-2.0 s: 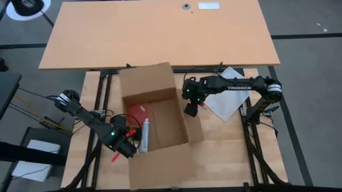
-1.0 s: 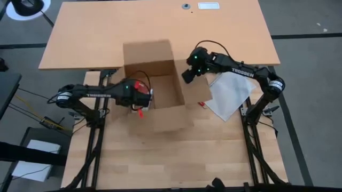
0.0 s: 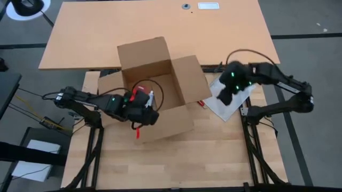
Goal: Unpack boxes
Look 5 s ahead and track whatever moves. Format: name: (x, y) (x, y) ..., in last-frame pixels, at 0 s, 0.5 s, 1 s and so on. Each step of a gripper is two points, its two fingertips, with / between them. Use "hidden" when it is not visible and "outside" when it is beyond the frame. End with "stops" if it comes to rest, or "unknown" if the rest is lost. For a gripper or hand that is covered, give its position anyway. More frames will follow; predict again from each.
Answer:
white mesh zipper pouch: (227, 94) (227, 94) (228, 94) (225, 98) (223, 101) (223, 101) (223, 101) (219, 108) (216, 113) (215, 115) (214, 117)
red utility knife: (198, 100) (198, 100) (197, 100) (192, 102) (189, 104) stops
robot's left gripper: (147, 102)/(153, 106) (148, 102)/(153, 107) (148, 104)/(152, 110) (148, 104)/(152, 109) (148, 104)/(153, 110) (148, 108)/(152, 113) (148, 108)/(152, 113) (149, 108)/(153, 113) (150, 108)/(155, 113) (150, 108)/(155, 114) (151, 111)/(154, 117)
robot's right gripper: (217, 99)/(220, 94) (213, 111)/(218, 108) (215, 116)/(220, 112) (213, 124)/(218, 120) (206, 143)/(208, 138) (198, 119)/(200, 113) (199, 110)/(201, 105) (202, 114)/(204, 110) (201, 135)/(200, 131) (196, 137)/(195, 129) (195, 137)/(195, 133)

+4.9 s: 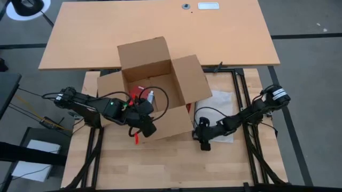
white mesh zipper pouch: (214, 116) (215, 121) (217, 134) (219, 143) stops
robot's left gripper: (150, 111)/(154, 117) (151, 112)/(155, 117) (167, 123)/(169, 130) (186, 131)/(188, 137) (200, 137)/(202, 143) (200, 127)/(204, 137) (203, 135)/(205, 144) (203, 137)/(205, 147) (203, 140)/(205, 150) (201, 142)/(201, 145) (198, 143)/(198, 143)
robot's right gripper: (195, 139)/(195, 133) (195, 137)/(195, 137) (200, 140)/(200, 140) (207, 144)/(207, 144) (208, 145)/(208, 145) (206, 143)/(206, 143) (205, 142)/(205, 142) stops

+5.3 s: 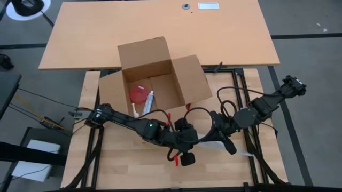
white mesh zipper pouch: (218, 143) (218, 143) (218, 144) (220, 144) (222, 143) (223, 145) (222, 143) (222, 143) (216, 144) (203, 148) (190, 153)
robot's left gripper: (197, 143)/(197, 143) (196, 143)/(196, 144) (197, 150)/(197, 150) (198, 151)/(198, 151) (202, 147)/(202, 147) (203, 145)/(203, 146) (200, 140)/(202, 147) (205, 139)/(206, 147) (204, 144)/(205, 144) (190, 151)/(190, 151) (190, 151)/(191, 151)
robot's right gripper: (205, 142)/(205, 142) (205, 141)/(205, 141) (205, 141)/(205, 141) (207, 140)/(207, 140) (210, 138)/(210, 138) (207, 140)/(207, 140) (209, 138)/(209, 138) (211, 137)/(211, 137) (210, 137)/(209, 136) (212, 138)/(210, 132) (202, 139)/(199, 131)

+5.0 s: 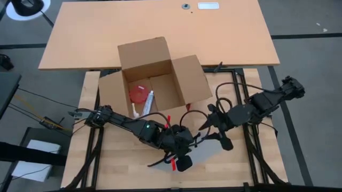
white mesh zipper pouch: (190, 153) (193, 151) (197, 149) (198, 145) (199, 141) (198, 140) (198, 140) (200, 138) (203, 138) (207, 138) (211, 139)
robot's left gripper: (190, 151)/(191, 151) (191, 151)/(191, 151) (193, 143)/(195, 148) (200, 131)/(203, 135) (201, 123)/(205, 127) (203, 123)/(203, 124) (202, 124)/(202, 124) (201, 124)/(201, 124) (195, 130)/(195, 130) (188, 136)/(188, 136) (183, 146)/(183, 147)
robot's right gripper: (202, 139)/(199, 131) (199, 140)/(198, 137) (206, 129)/(206, 129) (206, 124)/(206, 124) (205, 125)/(205, 125) (205, 125)/(205, 125) (205, 126)/(205, 126) (205, 126)/(205, 126) (210, 126)/(210, 126) (212, 129)/(212, 129) (214, 130)/(214, 130)

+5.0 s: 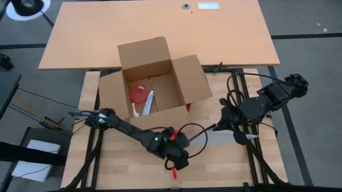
white mesh zipper pouch: (211, 139) (208, 139) (207, 143) (209, 149) (209, 149) (210, 149) (208, 148) (178, 157) (162, 159) (165, 152) (168, 144)
robot's left gripper: (183, 146)/(183, 147) (191, 145)/(193, 152) (202, 139)/(204, 147) (203, 142)/(205, 149) (204, 145)/(205, 153) (202, 144)/(204, 151) (202, 148)/(202, 148) (171, 159)/(171, 159) (167, 151)/(167, 151) (169, 146)/(169, 146) (172, 142)/(172, 142)
robot's right gripper: (214, 130)/(214, 130) (217, 133)/(217, 133) (220, 139)/(220, 139) (224, 147)/(224, 147) (224, 147)/(224, 147) (222, 147)/(222, 147) (219, 146)/(218, 145) (211, 141)/(208, 133) (190, 149)/(187, 137) (187, 150)/(185, 138) (184, 160)/(181, 150)

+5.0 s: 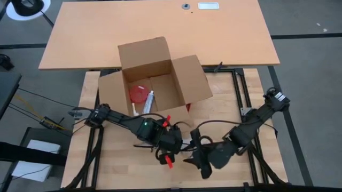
white mesh zipper pouch: (168, 144) (171, 143) (172, 142) (172, 142) (171, 142) (172, 138) (173, 141) (174, 145) (176, 149) (179, 152) (181, 153)
robot's right gripper: (184, 160)/(181, 150) (186, 156)/(183, 149) (197, 174)/(194, 168) (192, 163)/(190, 156) (184, 150)/(183, 143) (198, 172)/(196, 166) (191, 173)/(189, 166) (186, 158)/(184, 149) (185, 149)/(185, 148) (196, 170)/(196, 170) (194, 175)/(194, 173)

